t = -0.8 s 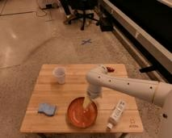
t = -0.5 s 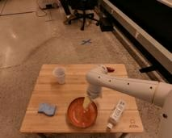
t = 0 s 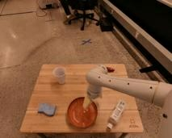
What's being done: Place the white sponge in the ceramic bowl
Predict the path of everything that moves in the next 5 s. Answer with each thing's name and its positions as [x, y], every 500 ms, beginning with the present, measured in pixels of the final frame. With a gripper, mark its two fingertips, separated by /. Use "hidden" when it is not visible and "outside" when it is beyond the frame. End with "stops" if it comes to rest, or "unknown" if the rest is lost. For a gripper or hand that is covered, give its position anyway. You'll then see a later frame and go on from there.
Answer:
blue sponge: [47, 109] [47, 109] [47, 109] [47, 109] [47, 109] [47, 109] [47, 109] [47, 109] [47, 109] [49, 106] [54, 97]
robot's right gripper: [98, 98]/[84, 109] [98, 98]/[84, 109] [98, 98]/[84, 109] [98, 98]/[84, 109] [88, 95]/[75, 107] [70, 95]/[59, 108] [61, 97]/[51, 111] [55, 102]/[46, 117] [51, 104]/[43, 118] [49, 106]/[46, 110] [54, 99]/[53, 100]

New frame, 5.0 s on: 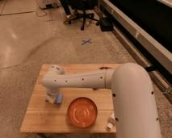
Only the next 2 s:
blue sponge: [54, 97] [64, 98] [74, 99] [81, 99] [83, 102]
robot's right gripper: [54, 99]/[53, 100] [66, 92]/[65, 93] [73, 99]/[73, 100] [83, 97]/[77, 105] [88, 96]/[78, 110]

